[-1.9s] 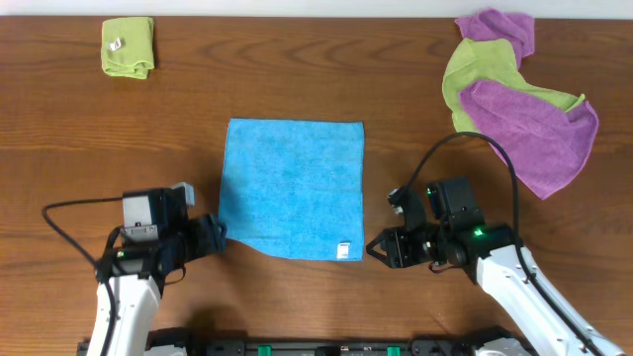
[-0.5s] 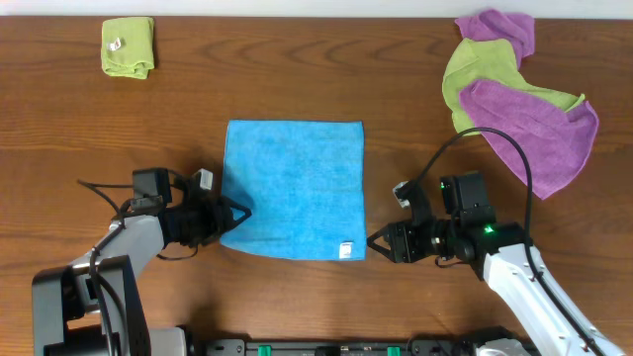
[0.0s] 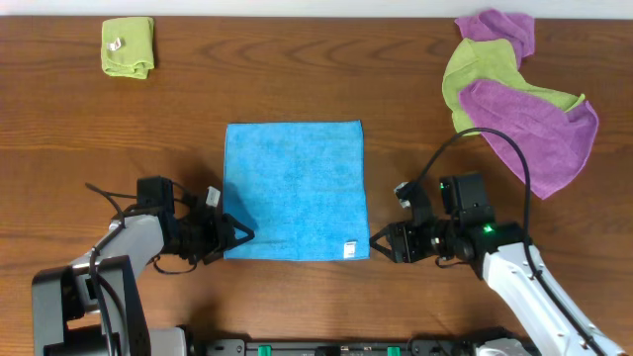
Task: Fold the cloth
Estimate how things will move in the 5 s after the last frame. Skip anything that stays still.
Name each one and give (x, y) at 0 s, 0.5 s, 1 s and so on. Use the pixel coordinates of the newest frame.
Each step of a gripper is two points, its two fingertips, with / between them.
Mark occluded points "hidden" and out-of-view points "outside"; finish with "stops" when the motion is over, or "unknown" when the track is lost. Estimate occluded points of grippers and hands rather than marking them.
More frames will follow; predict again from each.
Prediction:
blue cloth: (295, 191) (295, 192) (295, 192) (295, 192) (295, 192) (295, 191) (293, 166) (291, 155) (291, 149) (291, 141) (292, 137)
robot's left gripper: (239, 245)/(252, 236) (239, 248)/(240, 247) (239, 248)/(239, 248) (238, 248)/(239, 247) (238, 248)/(239, 247) (240, 247)/(240, 246) (228, 187)/(229, 186) (230, 162)/(231, 162) (233, 126)/(234, 125) (232, 117)/(233, 117) (239, 127)/(240, 126)
robot's right gripper: (371, 242)/(386, 239) (372, 250)/(386, 248) (372, 259)/(389, 257) (356, 247)/(370, 246) (352, 253)/(363, 254) (361, 251)/(361, 251) (361, 192)/(361, 192) (355, 158)/(355, 158) (354, 131)/(354, 131) (356, 114)/(356, 114) (359, 125)/(359, 125)

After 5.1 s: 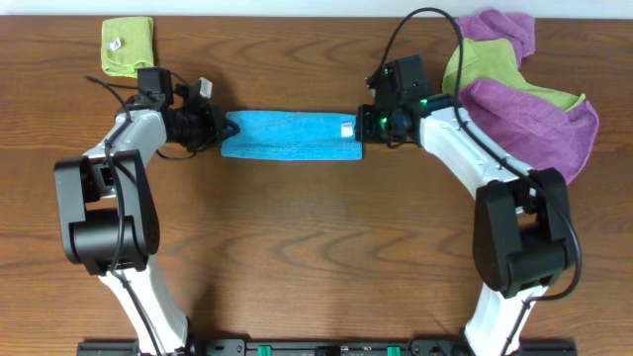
robot's left gripper: (237, 129)/(238, 129) (232, 142)/(232, 142) (225, 134)/(226, 134) (228, 143)/(228, 143) (223, 144)/(226, 143) (209, 120)/(210, 119) (236, 141)/(237, 141) stops
robot's right gripper: (356, 130)/(356, 130) (353, 139)/(353, 139) (352, 142)/(352, 142) (354, 138)/(354, 138) (352, 138)/(357, 138) (359, 112)/(359, 112) (362, 116)/(362, 116) (355, 129)/(385, 130) (341, 133)/(368, 138) (339, 134)/(354, 141) (349, 141)/(349, 141)

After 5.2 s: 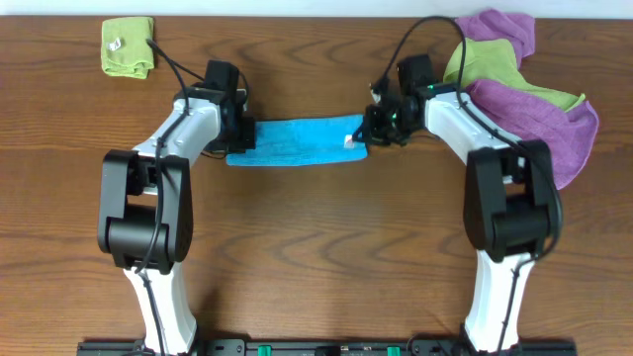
blue cloth: (297, 141) (312, 141) (317, 142) (314, 143) (310, 144) stops
robot's left gripper: (243, 147)/(244, 147) (285, 152)/(286, 152) (286, 128)/(287, 128) (197, 128)/(198, 128) (191, 150)/(192, 149) (186, 153)/(187, 153) (205, 165)/(216, 162) (244, 160)/(276, 143) (260, 161)/(286, 140) (265, 156)/(290, 136) (276, 152)/(300, 133)
robot's right gripper: (355, 137)/(355, 137) (318, 130)/(318, 130) (320, 132)/(320, 132) (309, 131)/(309, 131) (303, 135)/(303, 135) (251, 160)/(266, 153) (299, 125)/(299, 125) (339, 109)/(339, 109) (346, 117)/(346, 117) (344, 127)/(344, 127) (336, 128)/(336, 128)

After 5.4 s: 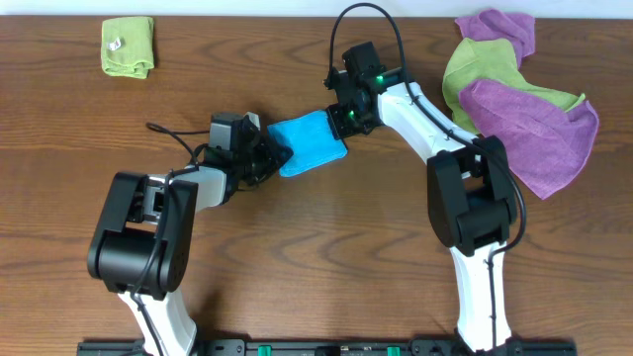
blue cloth: (307, 143) (258, 86) (135, 43) (105, 35) (118, 42) (122, 48) (121, 51) stops
robot's left gripper: (287, 156)/(290, 154) (251, 85)/(252, 84) (122, 30)/(122, 29) (91, 21)/(90, 21) (117, 47)/(117, 44) (118, 56)/(109, 25) (102, 59)/(89, 22) (82, 57)/(72, 13) (108, 102)/(141, 69) (120, 186)/(186, 177) (156, 254)/(211, 251)
robot's right gripper: (334, 129)/(334, 129) (359, 123)/(359, 123) (362, 115)/(362, 115) (362, 112)/(362, 112) (361, 112)/(361, 112) (361, 111)/(361, 111) (359, 112)/(359, 112) (352, 113)/(352, 113) (355, 100)/(400, 88) (419, 149)/(481, 123) (432, 261)/(486, 242)

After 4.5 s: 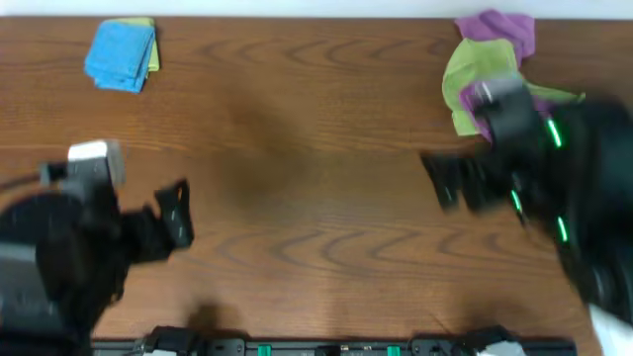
robot's left gripper: (120, 186)/(186, 177) (156, 254)/(211, 251) (163, 255)/(208, 236) (149, 226)/(200, 216) (147, 235)/(195, 225) stops
robot's right gripper: (419, 149)/(481, 123) (432, 261)/(486, 242) (432, 262)/(486, 243) (432, 262)/(486, 243) (432, 262)/(486, 243) (432, 262)/(486, 243) (432, 262)/(486, 243) (448, 263)/(507, 248) (457, 248)/(517, 237) (437, 255)/(489, 242) (433, 257)/(483, 244)

